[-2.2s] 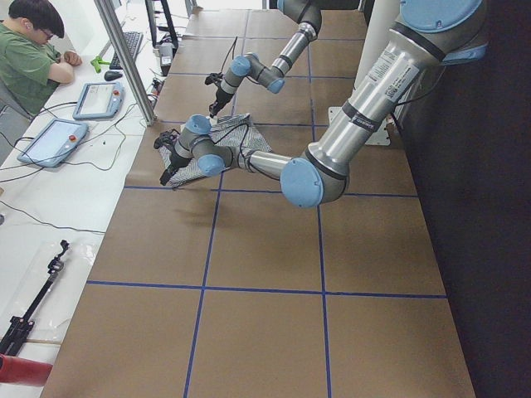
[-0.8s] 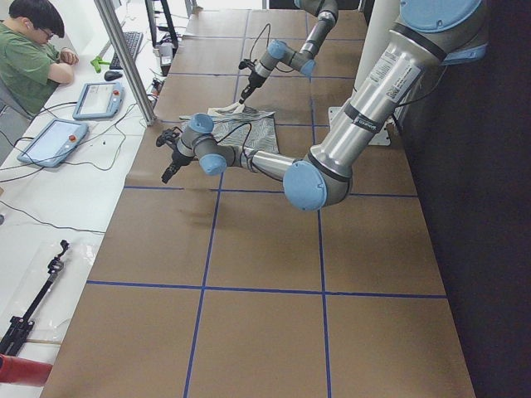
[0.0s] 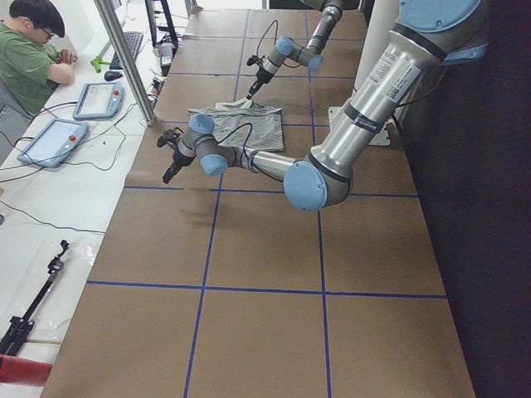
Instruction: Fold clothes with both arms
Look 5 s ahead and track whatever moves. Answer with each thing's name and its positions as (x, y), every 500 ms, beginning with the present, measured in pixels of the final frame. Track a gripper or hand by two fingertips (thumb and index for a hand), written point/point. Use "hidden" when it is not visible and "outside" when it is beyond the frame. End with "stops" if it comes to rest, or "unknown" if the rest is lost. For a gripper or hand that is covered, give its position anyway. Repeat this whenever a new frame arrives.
hand on the left: (59, 55)/(63, 51) (59, 53)/(63, 50) (60, 52)/(63, 47) (57, 59)/(58, 57) (53, 69)/(52, 71) (49, 78)/(46, 84) (44, 78)/(41, 85) (43, 74)/(40, 81) (41, 70)/(39, 76) stops
hand on the right: (63, 55)/(61, 51) (63, 53)/(61, 50) (63, 50)/(60, 47) (63, 57)/(60, 56) (62, 65)/(60, 68) (62, 72)/(61, 78) (76, 57)/(80, 55) stops
robot's right gripper: (248, 100)/(249, 100) (250, 99)/(252, 96) (262, 103)/(262, 93) (276, 112)/(272, 100) (277, 110)/(275, 106) (280, 113)/(278, 109) (281, 113)/(279, 110) (278, 111)/(276, 108) (275, 104)/(275, 104) (278, 99)/(278, 99) (277, 101)/(272, 90)

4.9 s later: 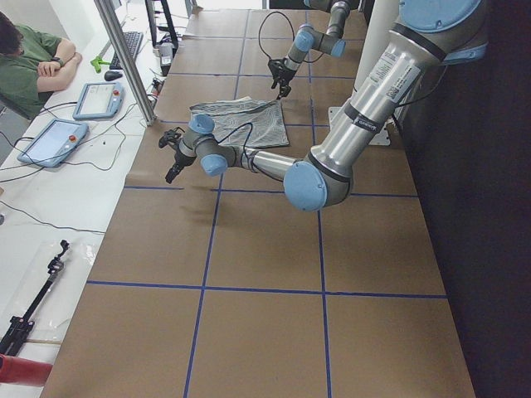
robot's left gripper: (169, 182)/(181, 169) (169, 182)/(181, 169) (169, 182)/(181, 169) (169, 182)/(181, 169) (170, 182)/(182, 169) (170, 182)/(182, 169) (174, 177)/(185, 164) (199, 159)/(208, 143) (245, 147)/(249, 128) (270, 148)/(269, 136) (275, 147)/(274, 138)
robot's right gripper: (278, 100)/(273, 90) (268, 105)/(263, 95) (268, 105)/(267, 102) (269, 105)/(267, 103) (268, 100)/(268, 100) (272, 99)/(272, 98) (270, 96)/(266, 89) (264, 82)/(261, 74) (265, 74)/(264, 70) stops

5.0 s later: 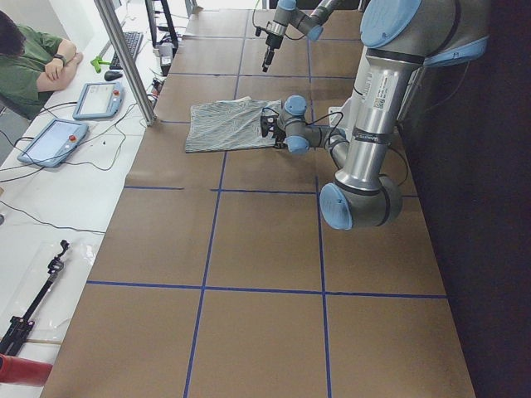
robot's left gripper: (275, 147)/(274, 138) (281, 147)/(279, 138) (284, 147)/(283, 139) (286, 146)/(284, 139) (286, 141)/(286, 141) stops
robot's right gripper: (265, 73)/(264, 69) (265, 73)/(264, 69) (265, 73)/(264, 70) (264, 73)/(264, 70) (264, 74)/(265, 70) (266, 85)/(271, 82) (273, 96)/(281, 93) (273, 105)/(281, 100) (269, 110)/(277, 105) stops

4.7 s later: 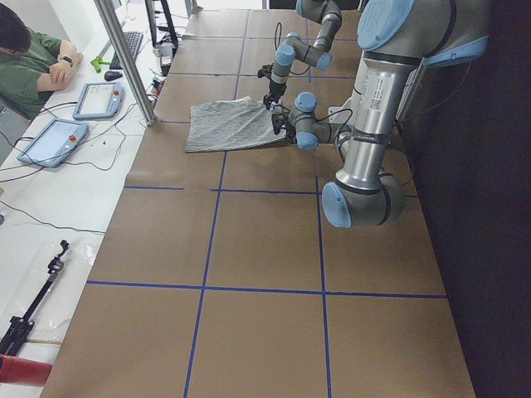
striped shirt: (236, 125) (236, 125) (236, 125) (242, 124) (252, 122) (262, 120) (263, 122) (262, 125) stops
robot's left gripper: (287, 139)/(287, 139) (287, 139)/(287, 139) (287, 139)/(287, 139) (287, 139)/(287, 138) (291, 131)/(291, 131) (305, 109)/(305, 109) (305, 104)/(305, 104) (286, 112)/(286, 112) (262, 122)/(262, 122) (251, 130)/(251, 130) (247, 134)/(247, 134)
robot's right gripper: (269, 110)/(276, 104) (269, 110)/(277, 104) (271, 110)/(276, 106) (274, 108)/(274, 108) (275, 103)/(276, 103) (292, 83)/(292, 82) (295, 80)/(296, 80) (278, 88)/(278, 88) (266, 98)/(266, 97) (256, 99)/(256, 99) (247, 103)/(247, 103)

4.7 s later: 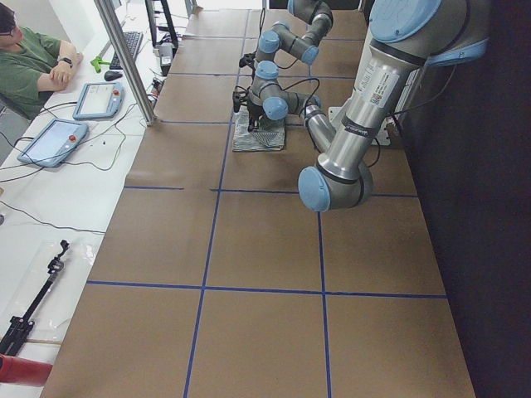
robot's left gripper: (249, 132)/(249, 132) (247, 135)/(247, 134) (240, 139)/(242, 132) (232, 143)/(236, 127) (231, 143)/(236, 127) (231, 142)/(236, 127) (232, 142)/(236, 127) (238, 146)/(242, 131) (255, 145)/(257, 130) (247, 149)/(248, 135) (212, 158)/(216, 146)
robot's right gripper: (252, 100)/(252, 100) (245, 104)/(246, 103) (241, 104)/(246, 100) (256, 115)/(260, 103) (262, 121)/(264, 108) (250, 119)/(252, 105) (221, 109)/(224, 95) (207, 93)/(211, 80) (210, 90)/(213, 78) stops

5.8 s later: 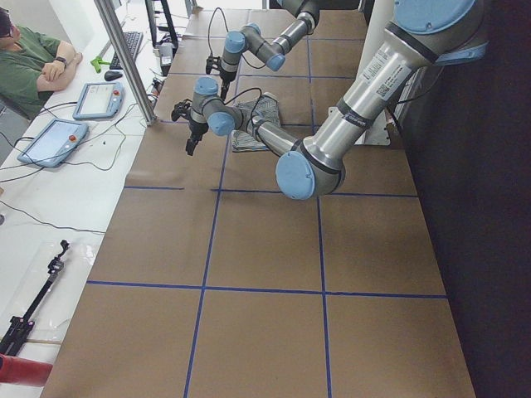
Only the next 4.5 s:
robot's left gripper: (191, 155)/(199, 141) (190, 154)/(199, 140) (191, 152)/(199, 138) (191, 151)/(200, 137) (197, 149)/(206, 135) (181, 167)/(197, 155) (167, 230)/(188, 213) (201, 278)/(215, 251) (225, 296)/(235, 266) (226, 296)/(236, 267)
robot's right gripper: (223, 101)/(225, 88) (241, 108)/(242, 94) (241, 107)/(242, 92) (222, 96)/(223, 82) (211, 74)/(212, 62) (222, 28)/(218, 18) (248, 12)/(246, 4) (269, 14)/(268, 7) (273, 16)/(272, 10) (275, 16)/(273, 10)

